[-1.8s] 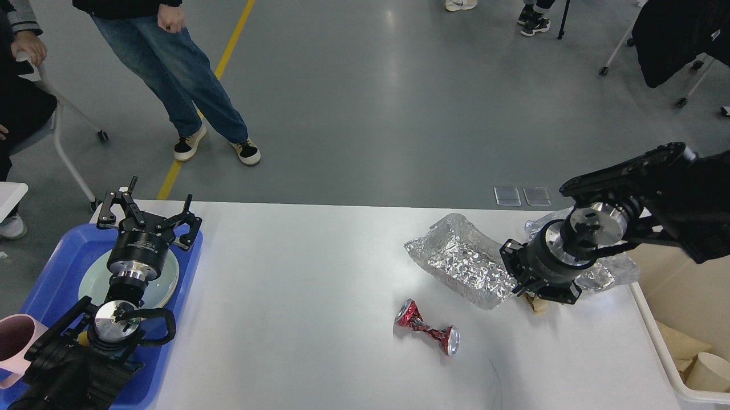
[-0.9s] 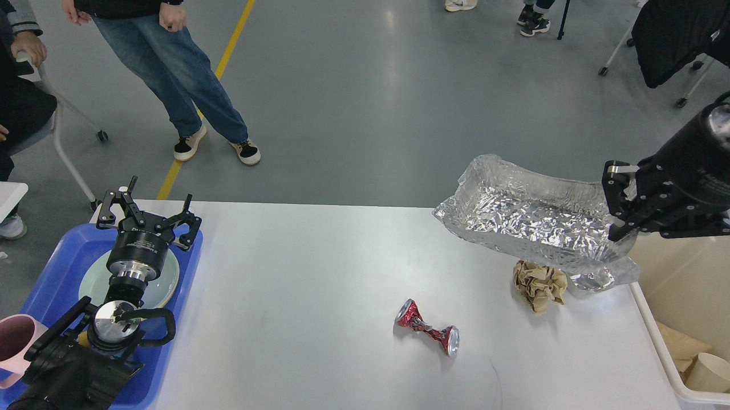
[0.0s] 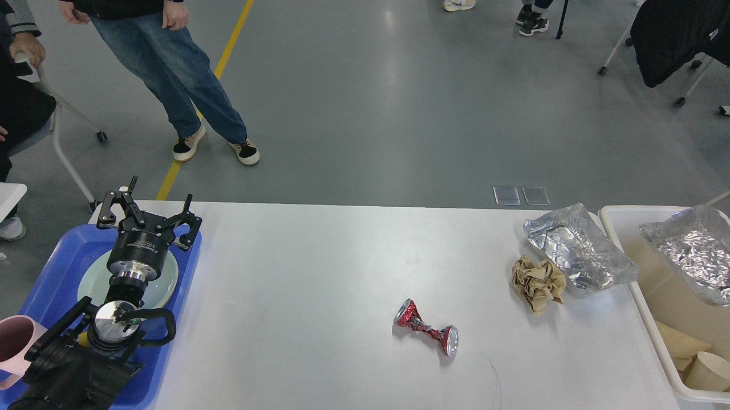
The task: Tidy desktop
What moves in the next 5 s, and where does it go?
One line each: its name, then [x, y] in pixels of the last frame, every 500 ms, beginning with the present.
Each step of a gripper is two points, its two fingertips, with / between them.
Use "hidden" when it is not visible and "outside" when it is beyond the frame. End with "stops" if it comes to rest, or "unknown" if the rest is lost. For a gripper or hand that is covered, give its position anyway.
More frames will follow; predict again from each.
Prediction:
crinkled aluminium foil tray: [698, 254] [701, 302] [690, 310] [677, 323] [666, 323] stops
robot's right gripper: outside outside outside outside [729, 287]/outside [682, 220]/outside [565, 192]/[629, 205] [545, 207]/[618, 217] [531, 191]/[602, 206] [558, 183]/[626, 202] [577, 204]/[633, 232]

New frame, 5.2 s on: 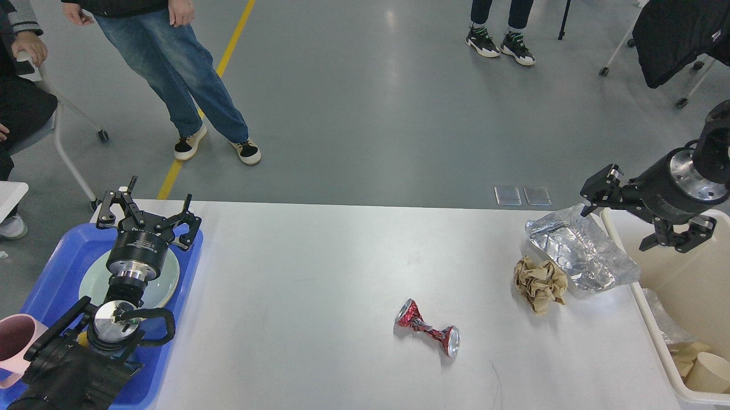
aluminium foil tray: [582, 248] [582, 248] [582, 248] [582, 248] [581, 248] [577, 246] [577, 247] [583, 234] [598, 200] [616, 164] [644, 170]
robot's right gripper: [584, 209]/[636, 240] [601, 233]/[645, 266] [598, 249]/[631, 284] [583, 262]/[610, 299] [597, 273]/[606, 286] [598, 274]/[609, 288] [596, 285]/[596, 285] [601, 274]/[601, 274] [640, 238]/[640, 238] [664, 195]/[664, 195] [659, 225]/[659, 225]

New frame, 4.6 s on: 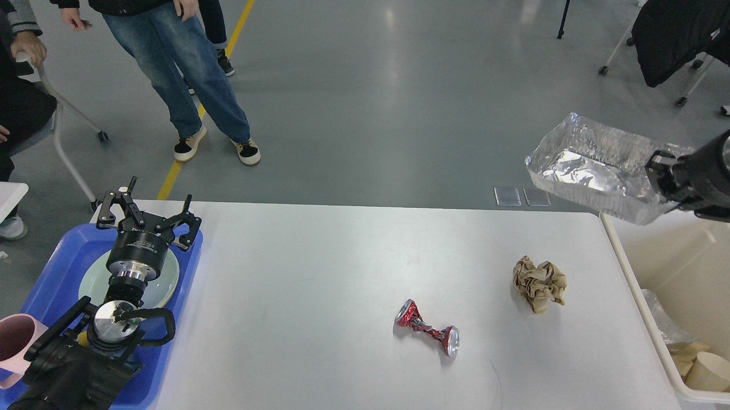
aluminium foil tray: [607, 167] [658, 171] [710, 175] [718, 202] [707, 256] [689, 289] [683, 302] [676, 314] [668, 316] stops
robot's right gripper: [657, 202]/[657, 202] [671, 222]/[671, 222] outside outside outside outside [725, 368]/[725, 368] [720, 336]/outside [703, 300]/outside [644, 238]/[698, 263] [576, 186]/[644, 195]

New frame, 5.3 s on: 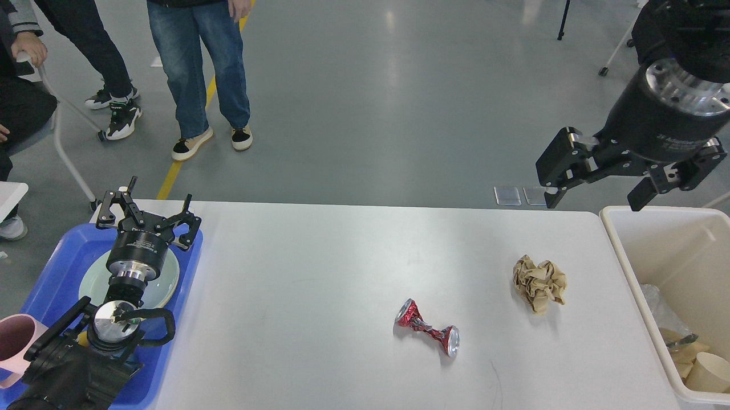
crumpled brown paper: [540, 284] [540, 284] [540, 284] [539, 284] [537, 287] [540, 282] [548, 269] [556, 250] [573, 219] [637, 199] [704, 231]
robot's right gripper: [544, 195]/[619, 198] [536, 223]/[607, 227] [547, 238]/[599, 250] [536, 261]/[578, 280] [518, 268]/[557, 292] [539, 289]/[539, 289] [539, 289]/[539, 289] [558, 250]/[558, 250] [575, 219]/[575, 219] [625, 206]/[625, 206] outside

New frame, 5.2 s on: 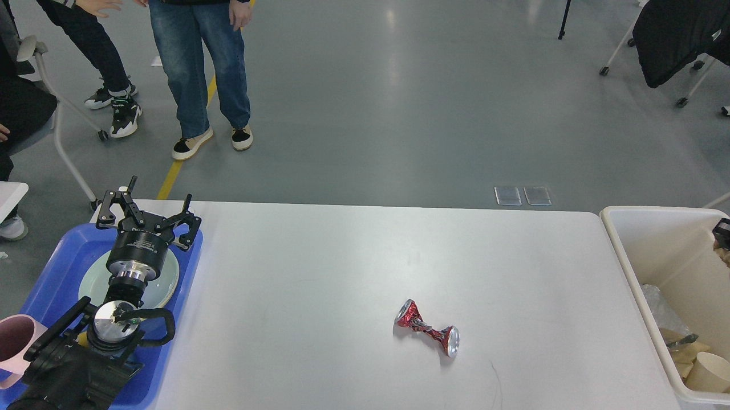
crumpled brown paper: [727, 246] [719, 272] [712, 292] [705, 313] [696, 330] hidden [691, 351] stops
robot's right gripper: outside [729, 291]/[729, 291] [722, 306]/[722, 306] [709, 333]/[709, 333] [681, 327]/outside [683, 314]/outside [686, 275]/outside [639, 242]/[695, 265] [586, 217]/[648, 229] [514, 231]/[580, 238] [482, 261]/[542, 270]

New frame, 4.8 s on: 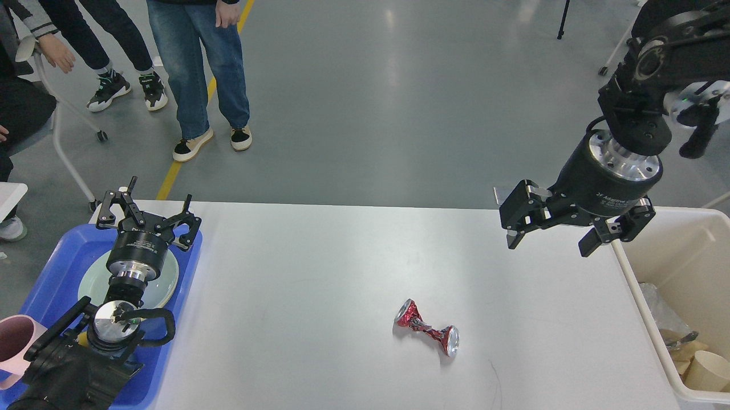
crushed red can: [428, 328] [428, 328] [428, 328] [429, 330] [422, 331] [422, 331] [423, 331] [432, 327] [451, 294] [544, 237] [585, 228]
robot's right gripper: [502, 240]/[567, 247] [457, 271]/[511, 281] [417, 305]/[462, 306] [405, 321]/[447, 325] [416, 312]/[457, 317] [416, 334]/[455, 337] [431, 342]/[449, 344] [446, 345]/[446, 345] [468, 310]/[468, 310] [575, 249]/[575, 249] [607, 241]/[607, 241]

